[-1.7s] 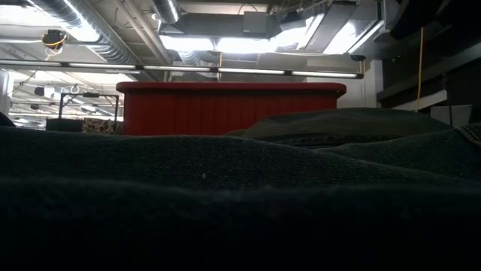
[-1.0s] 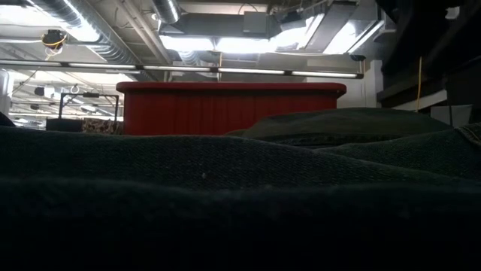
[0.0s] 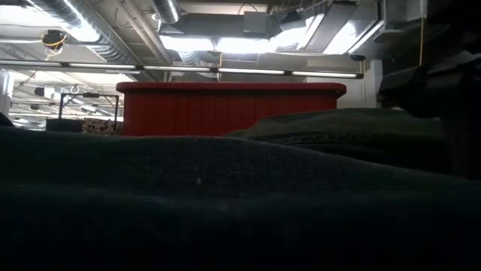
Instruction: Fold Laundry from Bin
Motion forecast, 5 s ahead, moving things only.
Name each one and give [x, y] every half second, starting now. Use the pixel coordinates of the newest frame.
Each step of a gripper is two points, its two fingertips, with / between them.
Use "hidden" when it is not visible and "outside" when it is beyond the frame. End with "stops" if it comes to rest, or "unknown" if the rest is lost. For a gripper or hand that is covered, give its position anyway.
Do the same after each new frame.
dark blue jeans: [237, 203] [233, 211] [229, 217] [229, 218] [229, 218] [229, 218] [229, 218] [229, 218] [220, 205] [210, 184] [207, 163]

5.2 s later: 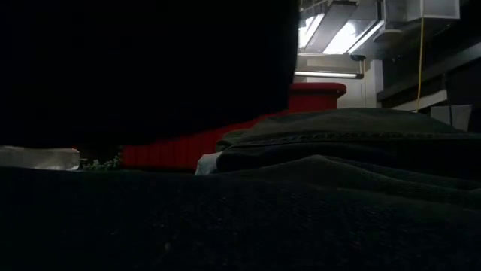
dark blue jeans: [207, 154] [225, 147] [225, 162] [218, 172] [218, 165] [218, 161] [219, 167] [222, 188] [225, 188] [224, 188] [233, 212]
right gripper: outside outside outside [278, 34]/[289, 41] outside outside outside [276, 60]/[287, 67] [274, 51]/[287, 59] [242, 29]/[259, 39] [203, 55]/[235, 71]

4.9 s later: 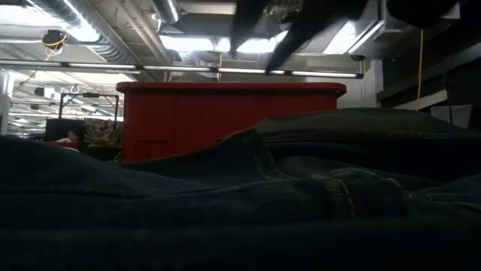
right gripper: [232, 55]/[268, 72] [87, 54]/[103, 65] outside [0, 110]/[1, 118] [39, 154]/[51, 159] [15, 98]/[28, 106] [28, 84]/[45, 95] [97, 126]/[123, 141] [120, 139]/[147, 153] [145, 167]/[172, 177] [173, 186]/[197, 192]

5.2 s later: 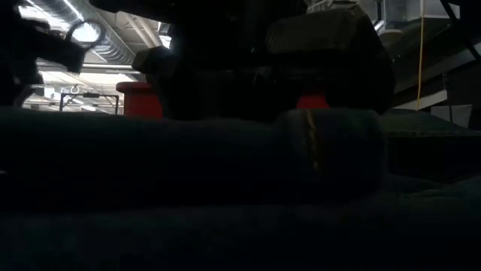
dark blue jeans: [229, 197] [234, 213] stops
right gripper: [184, 192]/[207, 197] [171, 197]/[197, 203] [171, 163]/[191, 172] [175, 140]/[189, 150] [202, 188]/[214, 192] [205, 185]/[217, 189] [215, 152]/[233, 158] [269, 61]/[296, 68] [288, 39]/[320, 46] stops

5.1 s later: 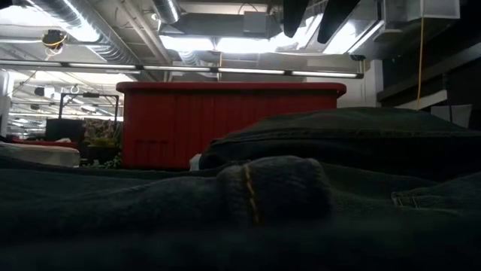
dark blue jeans: [234, 217] [238, 217] [239, 214] [240, 211] [220, 197] [202, 181] [200, 163] [216, 150] [234, 140] [240, 135] [240, 135]

